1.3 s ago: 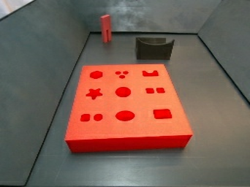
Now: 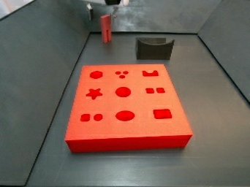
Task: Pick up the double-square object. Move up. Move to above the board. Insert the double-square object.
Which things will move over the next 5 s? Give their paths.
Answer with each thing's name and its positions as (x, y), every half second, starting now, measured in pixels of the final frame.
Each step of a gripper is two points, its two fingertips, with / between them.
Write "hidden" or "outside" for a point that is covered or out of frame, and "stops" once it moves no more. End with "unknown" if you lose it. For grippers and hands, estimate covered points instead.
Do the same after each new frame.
red double-square peg: (106, 28) (104, 28) (102, 28) (102, 23) (103, 16) (106, 5) hidden hidden hidden hidden hidden
gripper: (112, 25)/(94, 21) (107, 27)/(99, 25) (107, 27)/(98, 25) (106, 26)/(98, 24) (105, 15)/(97, 13) (111, 0)/outside outside outside outside outside outside

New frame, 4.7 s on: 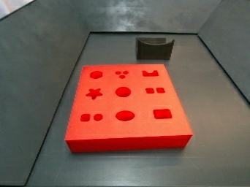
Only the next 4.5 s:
red double-square peg: hidden hidden hidden hidden (148, 24) (147, 29) (147, 36) (149, 46) (160, 54) (158, 68)
gripper: outside outside outside outside (161, 8)/(138, 5) (156, 24)/(138, 19) (149, 37)/(138, 29) (145, 48)/(140, 39) (157, 57)/(154, 48) (157, 73)/(155, 63)

